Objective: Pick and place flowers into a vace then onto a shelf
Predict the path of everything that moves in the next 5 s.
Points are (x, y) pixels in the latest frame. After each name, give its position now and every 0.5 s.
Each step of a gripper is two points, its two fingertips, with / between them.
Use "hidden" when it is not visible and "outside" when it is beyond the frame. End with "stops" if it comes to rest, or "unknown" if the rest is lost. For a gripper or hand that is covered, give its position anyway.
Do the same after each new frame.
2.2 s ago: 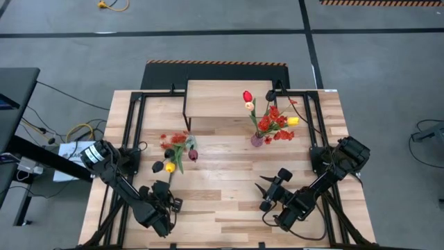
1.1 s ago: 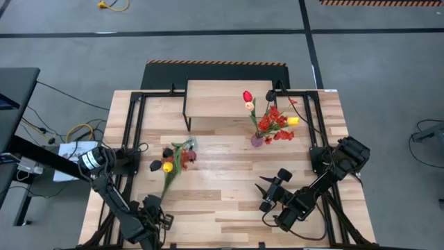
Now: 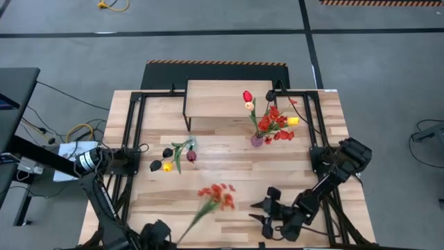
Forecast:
orange flower bunch: (210, 206) (231, 221) (250, 233) (255, 232) (258, 233) (259, 233) (256, 225) (273, 206) (249, 175) (238, 168) (246, 168)
robot's left gripper: (175, 245)/(175, 245) outside outside outside outside (209, 249)/(209, 249) (211, 247)/(211, 249) (186, 249)/outside (158, 218)/(157, 223) (137, 169)/(135, 173) (128, 150)/(127, 154)
robot's right gripper: (249, 213)/(251, 206) (251, 233)/(251, 224) (246, 238)/(244, 228) outside/(232, 244) outside/(222, 240) outside/(228, 246) (223, 245)/(223, 245) (236, 220)/(236, 220) (227, 170)/(227, 170) (208, 167)/(208, 167) (233, 164)/(233, 164)

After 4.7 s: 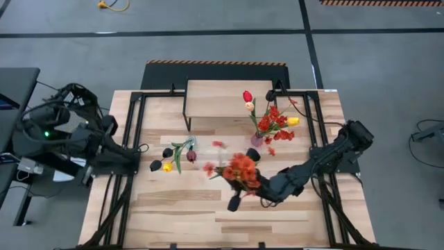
orange flower bunch: (238, 170) (252, 167) (224, 158) (221, 149) (219, 148) (218, 146) (217, 144) stops
robot's left gripper: (132, 157)/(131, 161) (127, 149)/(125, 153) (128, 150)/(126, 154) (128, 152)/(126, 156) (128, 154)/(126, 158) (128, 154)/(126, 158) (128, 154)/(126, 157) (128, 154)/(126, 157) (131, 137)/(130, 141) (118, 116)/(116, 119) (118, 117)/(116, 121)
robot's right gripper: (215, 168)/(215, 168) (228, 158)/(228, 158) (213, 148)/(213, 147) (211, 139)/(211, 139) (211, 138)/(211, 138) (208, 137)/(208, 137) (204, 135)/(204, 135) (203, 133)/(203, 133) stops

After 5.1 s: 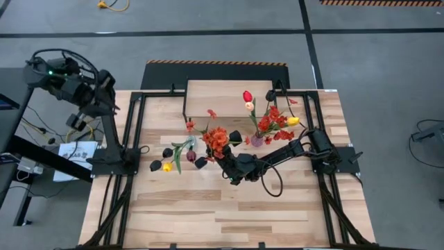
orange flower bunch: (214, 142) (214, 145) (212, 148) (212, 157) (212, 158) (212, 161) (215, 173) (219, 190) (223, 204) (222, 205) (218, 195)
robot's left gripper: (120, 113)/(118, 117) (115, 167)/(112, 170) (126, 171)/(124, 174) (141, 158)/(141, 162) (117, 172)/(116, 174) (129, 173)/(129, 173) (121, 153)/(121, 153) (148, 113)/(148, 113) (135, 144)/(135, 144) (132, 176)/(132, 176) (145, 168)/(145, 169)
robot's right gripper: (204, 131)/(204, 131) (203, 135)/(203, 135) (201, 138)/(201, 138) (200, 146)/(200, 146) (198, 147)/(198, 147) (198, 151)/(198, 151) (198, 159)/(198, 159) (200, 181)/(200, 181) (204, 199)/(204, 199) (201, 202)/(201, 202) (195, 194)/(195, 193)

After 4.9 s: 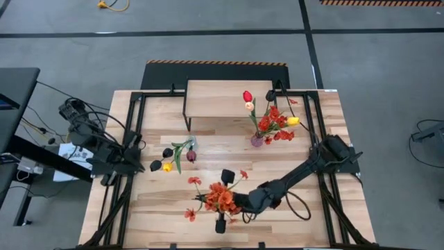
orange flower bunch: (217, 199) (219, 181) (211, 173) (211, 160) (212, 149) (211, 136) (211, 129) (210, 128) (207, 129) (203, 134) (185, 117)
robot's left gripper: (145, 172)/(145, 173) (146, 166)/(145, 167) (153, 169)/(151, 172) (158, 170)/(153, 179) (163, 163)/(159, 171) (170, 157)/(166, 166) (184, 152)/(181, 162) (192, 149)/(189, 158) (192, 147)/(190, 155) (189, 145)/(189, 145) (185, 138)/(185, 138)
robot's right gripper: (196, 196)/(196, 196) (195, 185)/(195, 185) (189, 182)/(189, 181) (185, 172)/(185, 172) (185, 166)/(185, 166) (185, 156)/(185, 156) (184, 149)/(184, 149) (184, 149)/(184, 149) (184, 149)/(184, 149) (183, 148)/(183, 145) (185, 154)/(181, 141)

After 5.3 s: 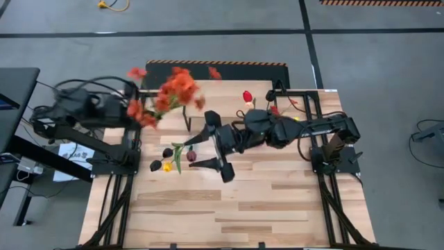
orange flower bunch: (169, 98) (132, 100) (136, 103) (151, 102) (166, 100) (175, 104) (181, 98) (181, 98) (177, 101) (182, 104) (188, 107)
robot's left gripper: (164, 118)/(164, 118) (149, 113)/(149, 113) (154, 118)/(154, 118) (163, 115)/(163, 115) (165, 116)/(165, 116) (171, 118)/(171, 118) (183, 112)/(183, 113) (179, 113)/(179, 113) (178, 117)/(178, 117) (183, 120)/(183, 120) (186, 122)/(186, 122)
robot's right gripper: (189, 160)/(184, 141) (198, 188)/(194, 167) (214, 203)/(214, 193) (227, 210)/(227, 210) (244, 225)/(244, 225) (245, 191)/(245, 191) (246, 194)/(246, 194) (247, 192)/(247, 192) (245, 187)/(245, 187) stops

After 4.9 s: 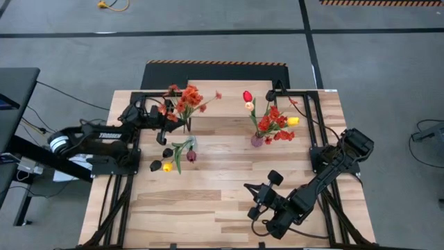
orange flower bunch: (187, 106) (191, 108) (193, 108) (196, 111) (198, 112) (200, 113) (203, 113) (203, 113) (204, 114) (211, 114) (213, 112)
black tulip: (162, 161) (162, 161) (162, 161) (162, 161) (162, 161) (165, 162) (171, 166) stops
purple tulip: (191, 154) (191, 154) (191, 154) (191, 154) (191, 154) (188, 155) (180, 158) stops
robot's left gripper: (186, 122)/(186, 122) (188, 123)/(188, 123) (190, 124)/(190, 124) (192, 126)/(192, 126) (193, 128)/(193, 128) stops

